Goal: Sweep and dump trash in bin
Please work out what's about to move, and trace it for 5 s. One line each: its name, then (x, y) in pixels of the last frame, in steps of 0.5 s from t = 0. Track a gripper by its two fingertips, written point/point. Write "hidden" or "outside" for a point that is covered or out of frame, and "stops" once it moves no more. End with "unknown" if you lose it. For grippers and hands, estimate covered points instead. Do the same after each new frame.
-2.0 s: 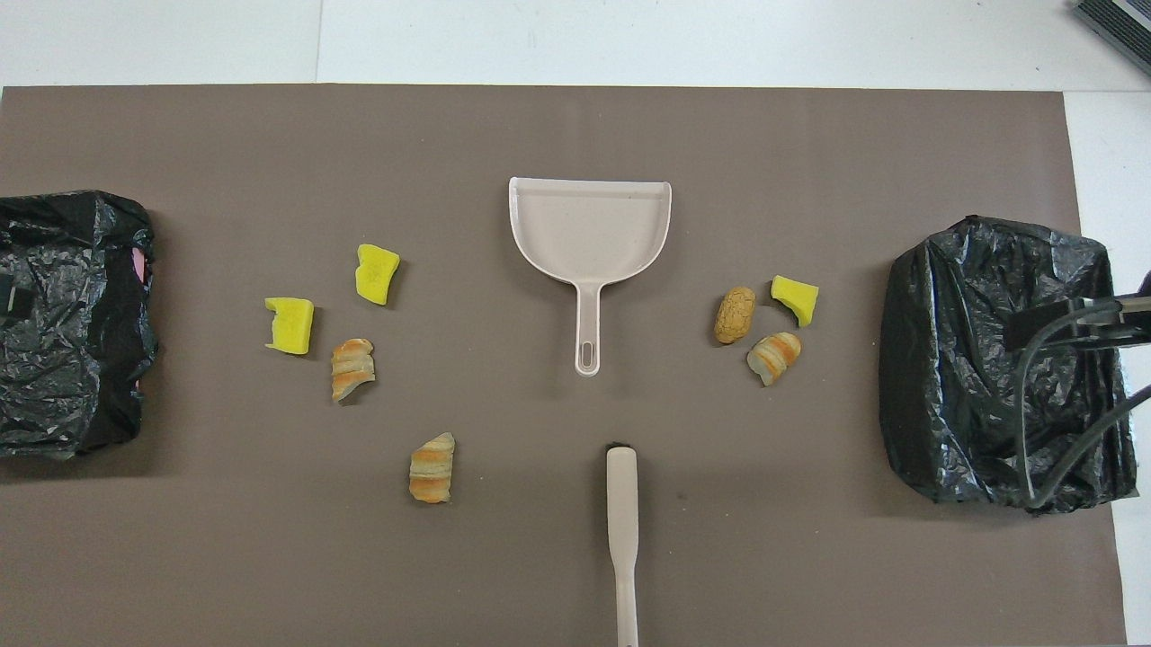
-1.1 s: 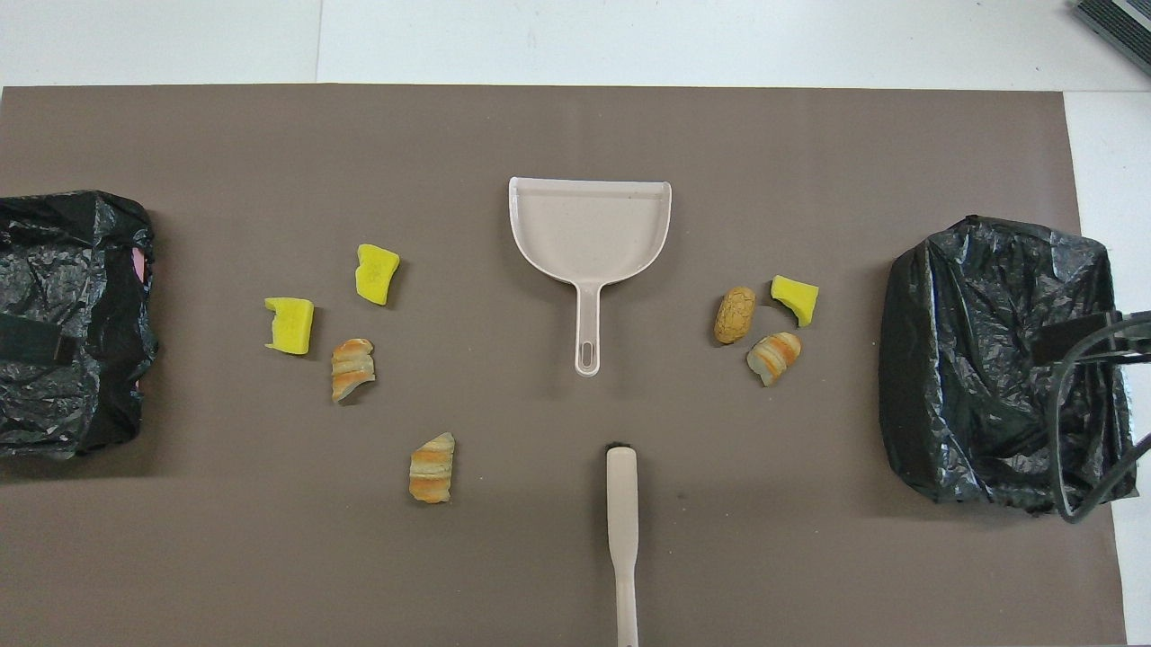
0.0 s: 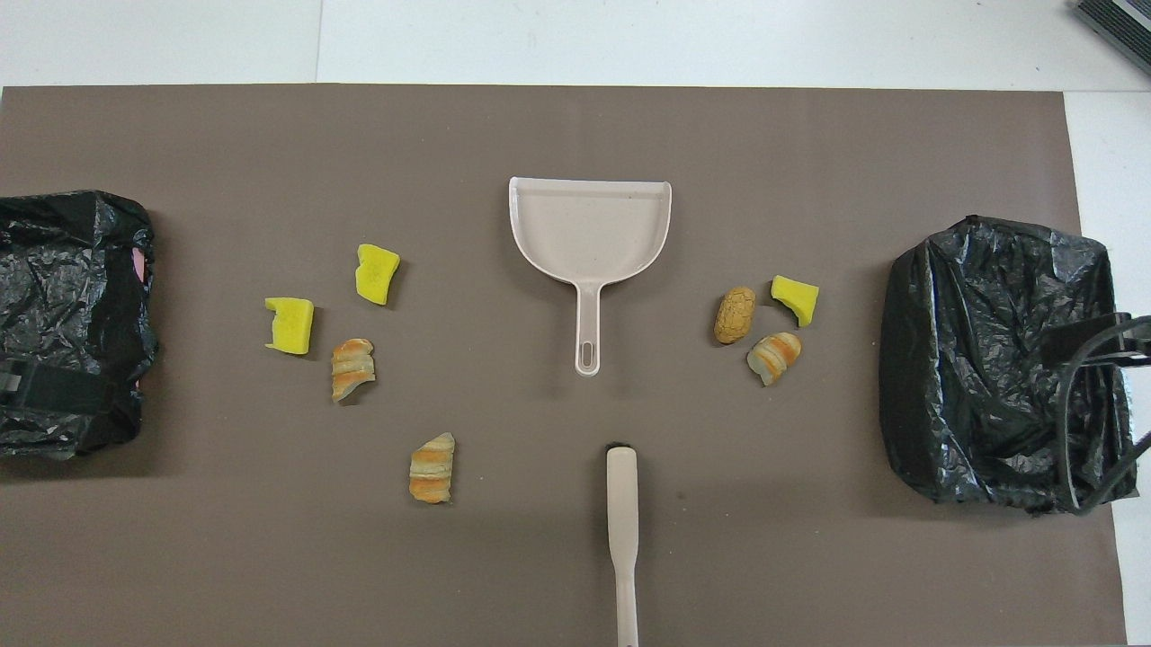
robot's left gripper: (103, 394)/outside (166, 407)/(55, 383) (252, 427)/(151, 401) (486, 503)/(393, 487) (606, 564)/(522, 552) (644, 602)/(568, 588) (660, 617)/(587, 602) (658, 602)/(587, 591) (669, 626)/(601, 612) (640, 625)/(619, 620) (607, 633)/(586, 630)
robot's right gripper: outside/(1053, 354) outside/(1052, 355) outside/(1049, 357) (1146, 362)/(1041, 361) (1020, 333)/(926, 344) (866, 300)/(787, 304) (722, 290)/(650, 280) (656, 294)/(588, 283) (623, 315)/(556, 310) (617, 328)/(567, 328) (605, 330)/(583, 329)

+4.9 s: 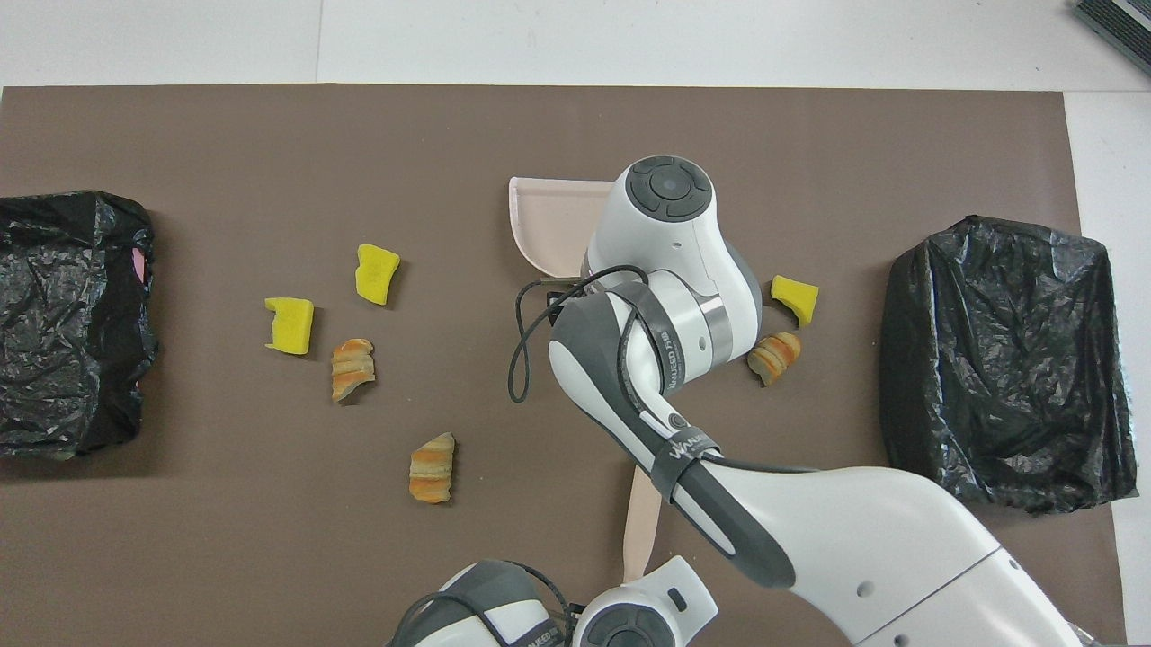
beige dustpan: (590, 248) (621, 223) (655, 208) (687, 249) (666, 274) (654, 295) (625, 354) (620, 363) stops
beige hand brush: (637, 555) (554, 531) (461, 487) (326, 344) (255, 292) (218, 305) (207, 338) (218, 360) (276, 403) (354, 431) (420, 429)
yellow sponge piece: (290, 323) (290, 323) (290, 323) (290, 323) (290, 323) (290, 323) (290, 323) (293, 326) (320, 348) (376, 367) (433, 365)
striped croissant piece: (353, 368) (353, 368) (353, 368) hidden (353, 368) (353, 368) (353, 368) (354, 370) (367, 379) (411, 399) (457, 414)
robot's left gripper: (620, 631)/(600, 627) (525, 625)/(504, 620) (426, 518)/(403, 515) (320, 389)/(296, 385) (227, 356)/(205, 350) (191, 374)/(171, 366) (187, 400)/(167, 395) (210, 415)/(190, 414) (266, 462)/(245, 463) (380, 486)/(361, 492) (459, 484)/(440, 493)
robot's right gripper: (604, 330)/(582, 330) (637, 306)/(614, 306) (740, 309)/(716, 314) (777, 346)/(757, 360) (780, 333)/(768, 353) (749, 359)/(741, 380) (735, 369)/(730, 391) (727, 376)/(723, 398) stops

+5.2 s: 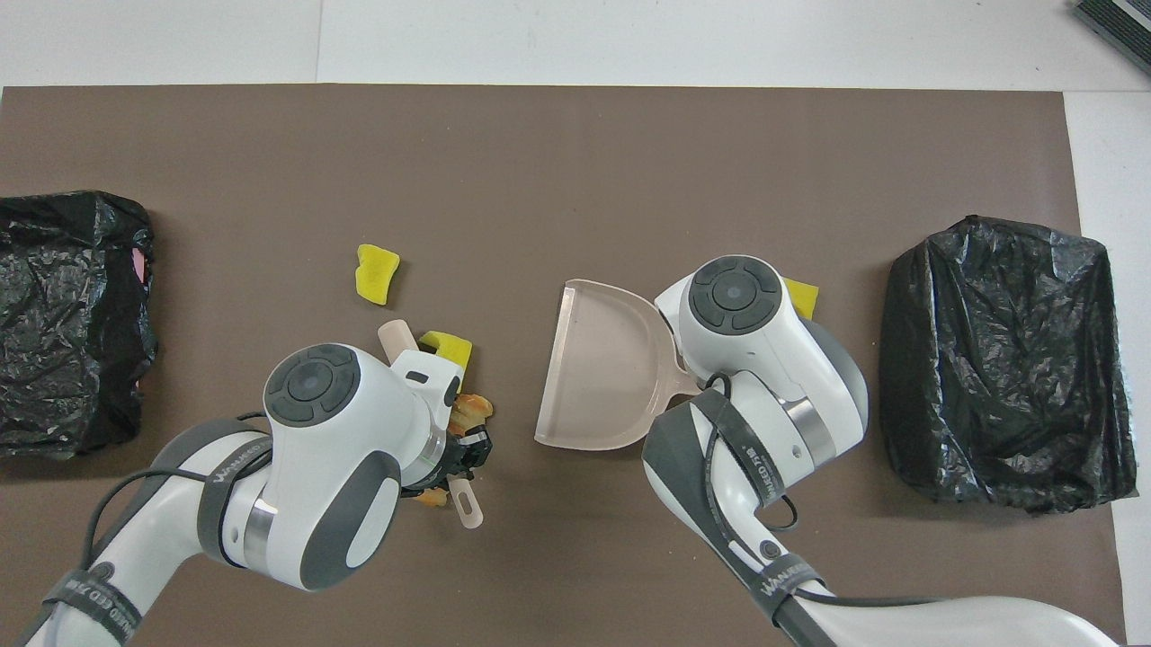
beige hand brush: (433, 424) (432, 422) (374, 499) (397, 498) (437, 495) (479, 487) (534, 472) (552, 455) (481, 413) (427, 381) (477, 409)
yellow sponge piece: (444, 359) (448, 358) (441, 358) (441, 358) (441, 358) (456, 354) (486, 350) (498, 352) stops
striped croissant piece: (466, 415) (466, 415) (462, 419) (469, 408) (482, 388) (503, 367) (534, 342) (543, 331) (543, 331) (543, 331) (568, 345)
striped bread chunk: (432, 473) (432, 473) (433, 469) (446, 457) (469, 437) (503, 421) (572, 395) (643, 362) stops
robot's left gripper: (467, 469)/(448, 479) (440, 504)/(419, 514) (400, 572)/(379, 584) (440, 583)/(420, 594) (479, 546)/(460, 554) (512, 537)/(492, 540) (577, 521)/(556, 522) (556, 510)/(535, 510) (454, 442)/(433, 442) (447, 442)/(427, 440) (524, 491)/(505, 485)

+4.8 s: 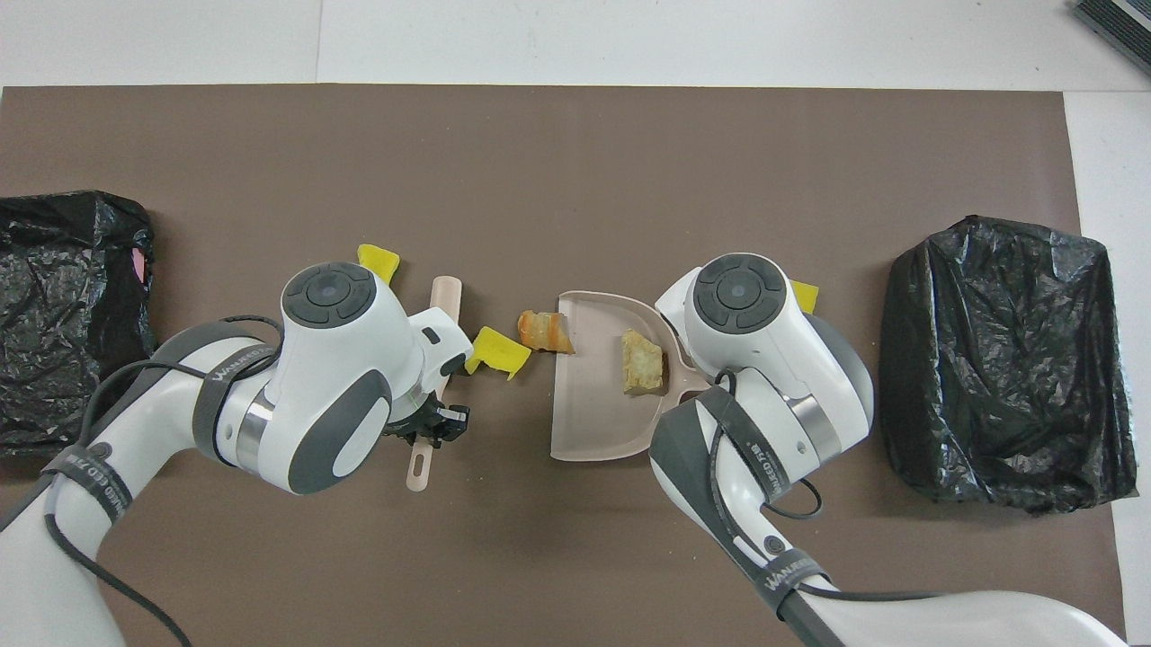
beige hand brush: (432, 383) (543, 447) (511, 428) (371, 329) (351, 319) (381, 342) (461, 377) (532, 410) (562, 440) (551, 478) (561, 525)
yellow sponge piece: (498, 352) hidden (581, 428) (581, 428) (581, 428) (581, 428) (581, 428) (593, 428) stops
yellow sponge piece: (376, 273) (376, 273) (376, 273) hidden (382, 277) (433, 305) (503, 336) (555, 361) (575, 381) (576, 398) (572, 406)
striped croissant piece: (543, 331) (604, 365) stops
robot's left gripper: (494, 467)/(475, 463) (534, 504)/(515, 496) (467, 458)/(446, 454) (343, 366)/(322, 366) (300, 350)/(281, 347) (384, 399)/(365, 394) (515, 460)/(495, 455) (571, 483)/(552, 478) (556, 509)/(535, 505) (540, 561)/(517, 557) (551, 600)/(528, 594)

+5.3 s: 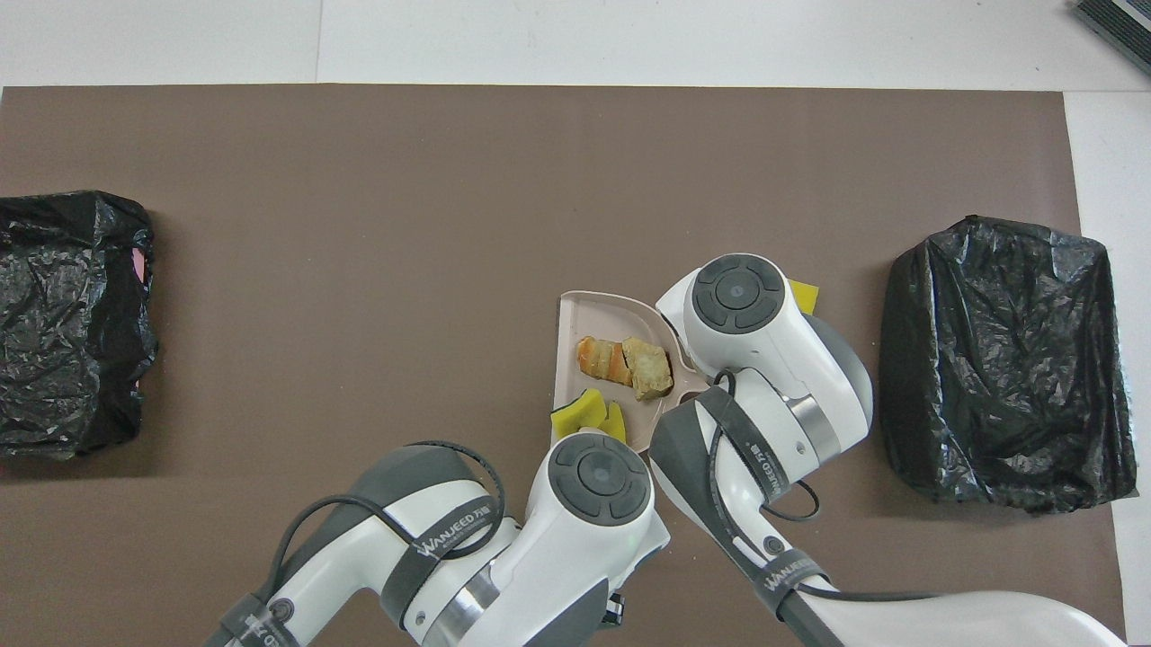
beige dustpan: (624, 377) (624, 377) (624, 377) (624, 377) (624, 377) (624, 377) (626, 375) (646, 338) (695, 277) (834, 256) (1016, 294)
beige hand brush: (579, 545) (598, 561) (587, 582) (556, 610) stops
yellow sponge piece: (599, 430) (599, 431) (599, 431) (599, 431) (599, 431) (599, 431) (600, 430) (613, 394) (653, 335) (788, 322) (989, 361)
yellow sponge piece: (577, 413) (554, 408) (554, 408) (554, 408) (554, 408) (554, 408) (555, 407) (568, 364) (608, 295) (746, 273) (954, 317)
striped croissant piece: (604, 359) (604, 359) (604, 359) (604, 359) (604, 359) (604, 359) (605, 358) (625, 321) (674, 259) (809, 238) (999, 275)
striped bread chunk: (647, 367) (647, 367) (647, 367) (647, 367) (647, 367) (647, 367) (648, 366) (670, 332) (722, 277) (859, 262) (1050, 299)
robot's left gripper: (563, 627)/(541, 620) outside/(571, 644) outside outside outside outside outside outside outside (573, 608)/(502, 599) (488, 466)/(411, 454)
robot's right gripper: (732, 371)/(731, 393) (732, 371)/(731, 393) (732, 371)/(731, 393) (732, 371)/(731, 393) (732, 371)/(731, 393) (732, 371)/(731, 393) (738, 368)/(737, 390) (758, 339)/(754, 361) (842, 297)/(835, 320) (1000, 306)/(995, 330) outside

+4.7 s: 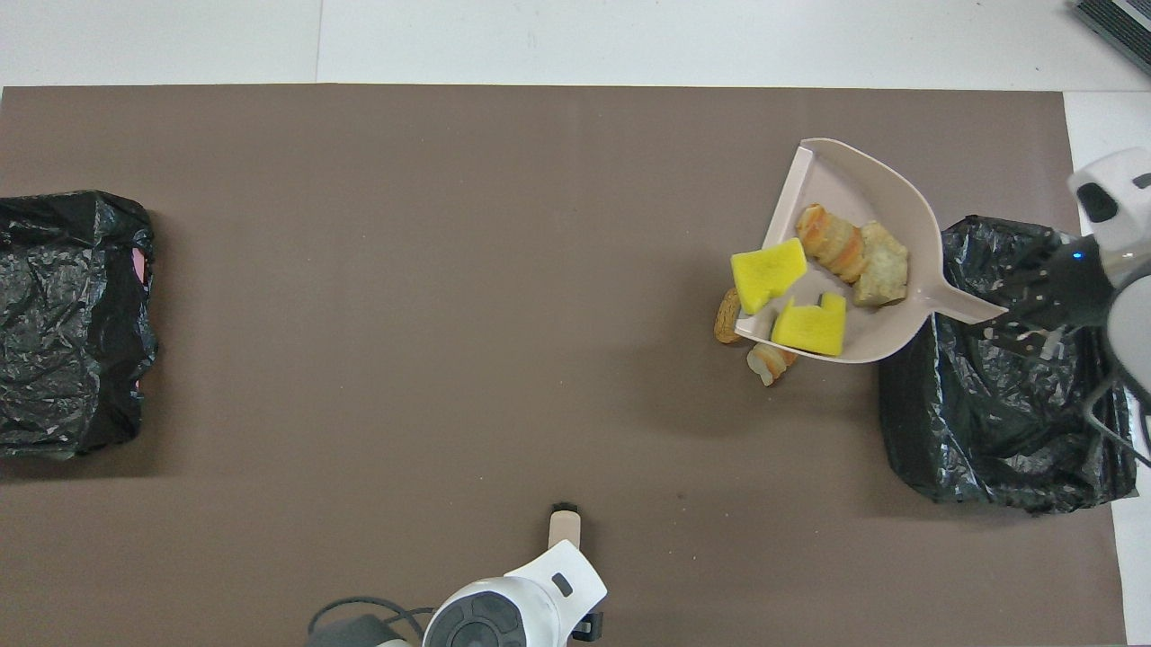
beige dustpan: (854, 257) (1088, 311) (1114, 328) (1125, 336) (1118, 330) (1128, 320) (1117, 298) (1020, 260) (884, 235) (776, 229) (678, 240)
yellow sponge piece: (809, 325) (1070, 377) (1100, 391) (1092, 401) (1058, 399) (1054, 394) (1052, 395) (1052, 395) hidden (1052, 395) (1052, 395)
yellow sponge piece: (768, 273) (1037, 336) (1054, 354) (1040, 369) (1007, 374) (1010, 373) (1016, 372) (1016, 372) hidden hidden (1016, 372)
striped croissant piece: (829, 239) (1075, 291) (1088, 307) (1059, 319) (996, 324) (979, 327) (980, 329) (980, 329) (980, 329) hidden (980, 329)
striped bread chunk: (879, 264) (1125, 314) (1138, 323) (1106, 329) (1044, 327) (1032, 322) (1030, 323) hidden hidden hidden (1030, 323)
robot's left gripper: (553, 569)/(481, 557) (452, 424)/(372, 411) (253, 332)/(155, 329) (112, 336)/(3, 322) (106, 328)/outside (110, 327)/(0, 310) (92, 325)/outside stops
robot's right gripper: (1065, 314)/(1060, 339) outside outside outside outside outside outside outside (1028, 286)/(1009, 310) (859, 324)/(834, 337) (714, 343)/(689, 345)

